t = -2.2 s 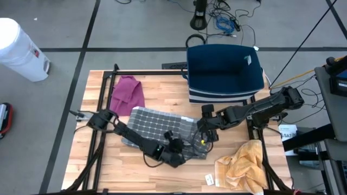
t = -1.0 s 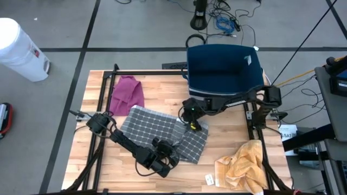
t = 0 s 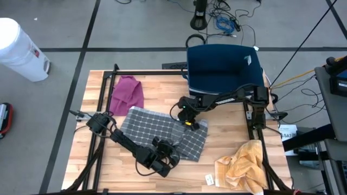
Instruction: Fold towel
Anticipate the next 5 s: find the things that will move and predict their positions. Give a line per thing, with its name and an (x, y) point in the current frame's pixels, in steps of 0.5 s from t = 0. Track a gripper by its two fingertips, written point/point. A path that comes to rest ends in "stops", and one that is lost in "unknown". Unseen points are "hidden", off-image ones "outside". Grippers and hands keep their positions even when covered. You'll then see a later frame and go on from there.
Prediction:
gray checkered towel: (163, 134) (163, 134) (162, 132) (159, 129) (156, 128) (157, 130) (157, 133) (155, 135) (153, 135) stops
robot's left gripper: (175, 145)/(175, 145) (175, 146)/(175, 146) (177, 144)/(177, 144) (174, 145)/(174, 145) (174, 144)/(174, 144) (165, 141)/(165, 141) (159, 132)/(159, 132) (148, 131)/(148, 131) (137, 133)/(137, 133) (134, 134)/(134, 134) (133, 134)/(133, 134)
robot's right gripper: (182, 123)/(181, 121) (183, 122)/(183, 122) (183, 113)/(183, 113) (194, 99)/(194, 99) (191, 97)/(191, 97) (180, 102)/(180, 102) (173, 106)/(173, 106) (165, 108)/(165, 108) (158, 108)/(158, 108) (156, 105)/(156, 105) (155, 105)/(155, 105)

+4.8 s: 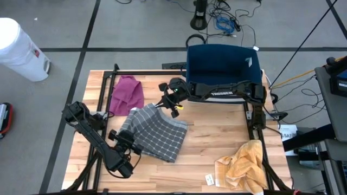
gray checkered towel: (152, 133) (152, 133) (152, 133) (152, 132) (152, 133) (151, 134) (150, 133) (148, 135) (147, 137) stops
robot's left gripper: (133, 134)/(133, 134) (131, 134)/(131, 134) (130, 133)/(130, 133) (131, 132)/(131, 132) (128, 132)/(128, 132) (128, 132)/(128, 133) (127, 132)/(127, 132) (126, 135)/(126, 135) (123, 138)/(123, 138) stops
robot's right gripper: (156, 105)/(156, 105) (155, 105)/(155, 105) (153, 106)/(153, 106) (149, 105)/(149, 105) (149, 110)/(149, 109) (150, 111)/(148, 105) (160, 111)/(157, 102) (182, 122)/(177, 114) (184, 142)/(178, 135) (180, 145)/(174, 139) (174, 139)/(172, 136)

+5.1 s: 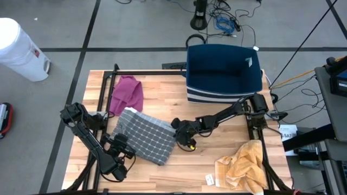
gray checkered towel: (144, 136) (151, 136) (162, 136) (173, 136) stops
robot's left gripper: (123, 138)/(124, 138) (121, 138)/(125, 141) (125, 137)/(129, 140) (153, 131)/(157, 135) (152, 133)/(156, 136) (148, 134)/(151, 137) (158, 136)/(162, 140) (163, 131)/(166, 135) stops
robot's right gripper: (174, 138)/(173, 136) (183, 134)/(183, 134) (201, 136)/(201, 136) (206, 137)/(205, 135) (205, 136)/(201, 131) (204, 135)/(200, 130) (205, 140)/(202, 135) (198, 161)/(194, 155) (195, 162)/(192, 157) (200, 149)/(197, 143) (209, 137)/(206, 132)

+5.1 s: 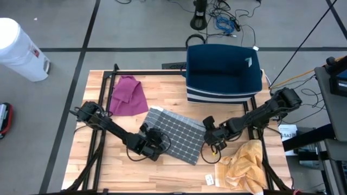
robot's left gripper: (160, 130)/(163, 134) (160, 130)/(163, 134) (160, 132)/(163, 136) (158, 131)/(161, 135) (156, 128)/(159, 132) (157, 128)/(160, 132) (175, 137)/(177, 143) (182, 148)/(183, 153) (181, 147)/(183, 155) (167, 136)/(171, 142) (162, 133)/(167, 138)
robot's right gripper: (208, 137)/(206, 132) (203, 137)/(201, 131) (199, 130)/(197, 124) (201, 130)/(200, 125) (205, 139)/(203, 133) (204, 139)/(201, 134) (201, 138)/(200, 135) (198, 137)/(198, 137) (195, 137)/(195, 137) (204, 153)/(203, 151) (202, 149)/(199, 142)

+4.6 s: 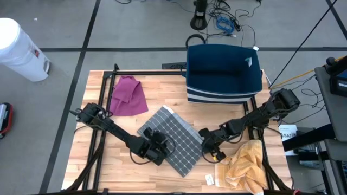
gray checkered towel: (173, 141) (174, 139) (177, 135) (178, 135) (176, 137) stops
robot's left gripper: (163, 135)/(168, 141) (163, 132)/(167, 137) (167, 126)/(170, 132) (168, 127)/(170, 134) (162, 127)/(165, 134) (162, 128)/(165, 134) (165, 135)/(167, 143) (165, 159)/(165, 167) (166, 164)/(165, 174) (165, 167)/(163, 178) (165, 159)/(166, 169)
robot's right gripper: (204, 153)/(203, 151) (202, 148)/(199, 142) (194, 161)/(191, 155) (189, 164)/(186, 158) (192, 152)/(191, 146) (188, 161)/(186, 155) (192, 167)/(190, 160) (196, 170)/(192, 160) (195, 172)/(191, 162) (194, 170)/(190, 160) (192, 168)/(190, 161)

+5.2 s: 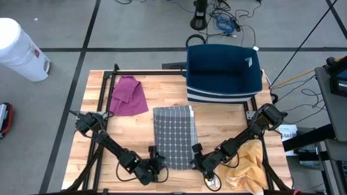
gray checkered towel: (176, 138) (174, 138) (180, 149) (183, 150) (184, 144) (186, 141) stops
robot's left gripper: (164, 156)/(165, 164) (166, 162)/(166, 162) (166, 171)/(166, 172) (170, 155)/(170, 155) (172, 139)/(173, 139) (174, 134)/(174, 134) (176, 128)/(177, 130) (176, 121)/(179, 127) (176, 120)/(180, 128) (175, 117)/(179, 124) (177, 120)/(181, 127)
robot's right gripper: (192, 167)/(190, 162) (190, 163)/(190, 163) (197, 173)/(197, 173) (195, 160)/(195, 160) (193, 147)/(193, 147) (197, 141)/(197, 141) (198, 139)/(199, 137) (202, 139)/(204, 132) (206, 137)/(208, 130) (207, 134)/(210, 127) (196, 135)/(198, 128)

